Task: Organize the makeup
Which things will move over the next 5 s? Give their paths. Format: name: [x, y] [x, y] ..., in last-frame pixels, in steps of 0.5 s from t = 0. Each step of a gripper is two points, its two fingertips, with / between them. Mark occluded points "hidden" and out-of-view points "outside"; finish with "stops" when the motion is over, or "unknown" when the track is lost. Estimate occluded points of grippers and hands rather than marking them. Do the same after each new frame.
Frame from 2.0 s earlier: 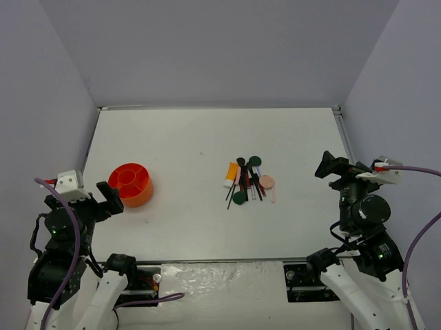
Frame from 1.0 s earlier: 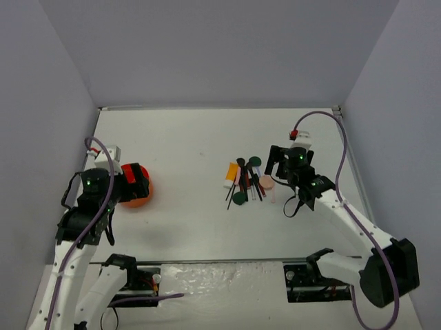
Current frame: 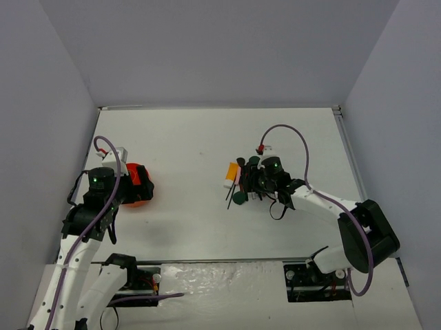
dark green round puff: [238, 198] [238, 198] [238, 198] [238, 198] [234, 193] [222, 177] [212, 169] [202, 172] [200, 172] [190, 173] hidden
robot's left gripper: [125, 187]/[152, 184] [125, 187]/[152, 184] [125, 187]/[152, 184] [125, 187]/[152, 184] [125, 187]/[152, 184] [139, 184]/[163, 182] [169, 166]/[184, 171] [191, 172]/[197, 175] [200, 176]/[200, 176] [189, 176]/[190, 177] [130, 169]/[131, 169]
robot's right gripper: [245, 184]/[253, 183] [240, 192]/[248, 191] [240, 194]/[246, 193] [241, 195]/[246, 194] [242, 194]/[243, 194] [233, 175]/[234, 175] [213, 166]/[213, 165] [207, 169]/[207, 168] [206, 169]/[206, 168] [205, 176]/[214, 161] [230, 167]/[251, 154]

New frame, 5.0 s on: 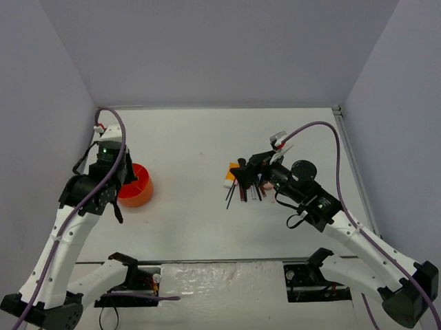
dark green round puff: hidden [255, 161] [255, 161] [255, 161] [255, 161] [255, 161] [255, 161] [255, 160] [253, 160] [254, 158] [244, 145]
robot's left gripper: [125, 169]/[127, 169] [109, 175]/[110, 174] [108, 177]/[110, 176] [110, 182]/[116, 181] [98, 173]/[120, 168] [119, 171]/[144, 166] [130, 177]/[154, 174] [130, 177]/[154, 174] [130, 177]/[154, 174] [130, 177]/[154, 174] [135, 175]/[158, 172]
robot's right gripper: [231, 169]/[251, 156] [236, 179]/[256, 166] [235, 181]/[256, 167] [236, 181]/[256, 167] [245, 167]/[269, 161] [262, 149]/[277, 149] [258, 157]/[266, 156] [256, 158]/[262, 158] [256, 159]/[258, 159] [259, 154]/[260, 154] [257, 146]/[258, 146]

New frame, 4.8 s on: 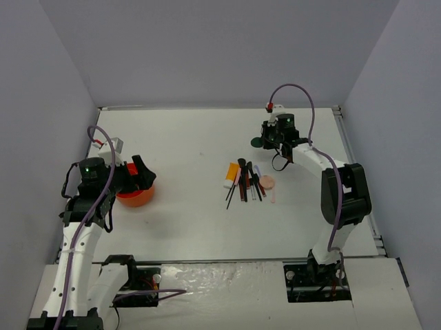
dark green round puff: [257, 142] [229, 148] [203, 162] [200, 166] [201, 168] [183, 169] hidden hidden hidden [116, 182] [116, 182]
robot's left gripper: [131, 177]/[155, 174] [155, 172]/[175, 169] [179, 170]/[195, 169] [191, 165]/[201, 164] [201, 166]/[202, 165] [185, 167]/[186, 167] [119, 168]/[120, 168] [110, 172]/[111, 172] [112, 171]/[113, 171] [107, 175]/[116, 174] [101, 170]/[121, 165]
robot's right gripper: [260, 141]/[261, 141] [234, 146]/[235, 146] [205, 159]/[206, 158] [204, 162]/[204, 161] [204, 165]/[205, 164] [209, 167]/[225, 151] [238, 167]/[262, 156] [240, 173]/[265, 163] [240, 175]/[264, 166] [239, 176]/[263, 167] [251, 170]/[276, 166]

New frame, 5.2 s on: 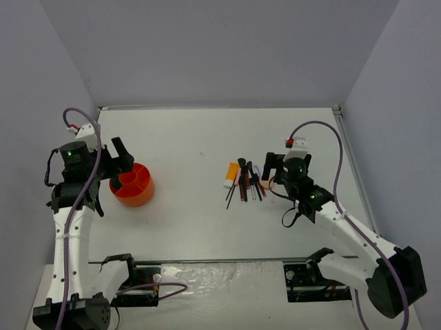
peach round puff: [267, 181] [267, 181] [267, 181] [267, 181] [267, 181] hidden hidden hidden [229, 170] [210, 181] [209, 182]
robot's left gripper: [107, 164]/[132, 158] [128, 179]/[152, 175] [127, 178]/[152, 175] [128, 178]/[153, 175] [129, 178]/[153, 175] [129, 179]/[153, 175] [129, 179]/[154, 175] [131, 179]/[155, 175] [157, 176]/[176, 173] [189, 176]/[205, 172] [202, 177]/[208, 175]
robot's right gripper: [264, 166]/[289, 167] [265, 178]/[278, 177] [258, 177]/[268, 176] [258, 178]/[269, 177] [259, 177]/[269, 178] [259, 180]/[268, 181] [262, 180]/[264, 180] [260, 171]/[262, 171] [226, 173]/[227, 172] [209, 186]/[209, 184] [207, 186]/[207, 184]

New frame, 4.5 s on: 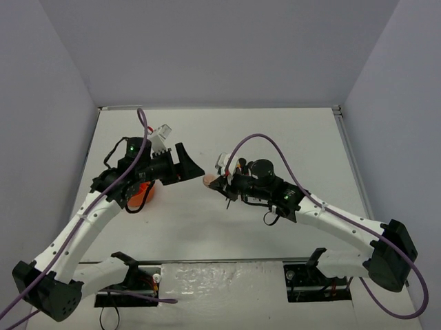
peach round puff: [210, 181] [209, 182] [209, 182] [199, 182] [156, 178] [113, 175] [111, 179] [116, 183] [119, 182] [118, 181] hidden
robot's left gripper: [188, 175]/[203, 172] [201, 177]/[209, 175] [210, 177]/[211, 177] [202, 174]/[203, 173] [139, 168]/[141, 167] [101, 165]/[102, 165] [108, 168]/[109, 168] [114, 175]/[116, 174] [103, 176]/[119, 173] [107, 167]/[118, 163] [132, 165]/[157, 164]
robot's right gripper: [209, 185]/[210, 184] [207, 186]/[207, 184] [207, 186]/[207, 184] [204, 196]/[214, 170] [225, 173]/[248, 156] [238, 175]/[262, 164] [240, 174]/[263, 163] [241, 174]/[265, 163] [242, 173]/[266, 163] [246, 172]/[271, 165] [265, 172]/[286, 174]

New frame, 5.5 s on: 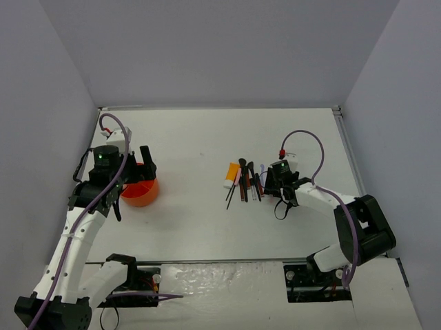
slim pink makeup stick: [273, 192] [272, 192] [251, 189] [230, 186] [216, 183] [204, 177] [167, 168] [135, 158] [134, 156] [136, 160] [137, 162]
robot's left gripper: [127, 168]/[154, 166] [126, 170]/[153, 167] [157, 169]/[180, 168] [199, 167]/[217, 170] [211, 170]/[216, 170] [212, 168]/[214, 168] [171, 156]/[172, 156] [125, 147]/[127, 146] [126, 144]/[128, 143] [129, 149]/[131, 148] [127, 153]/[133, 150]
robot's right gripper: [269, 189]/[283, 191] [274, 190]/[277, 191] [248, 174]/[250, 173] [217, 180]/[219, 178] [213, 180]/[215, 178] [208, 188]/[220, 168] [220, 183]/[240, 163] [229, 183]/[251, 167] [230, 183]/[252, 168] stops

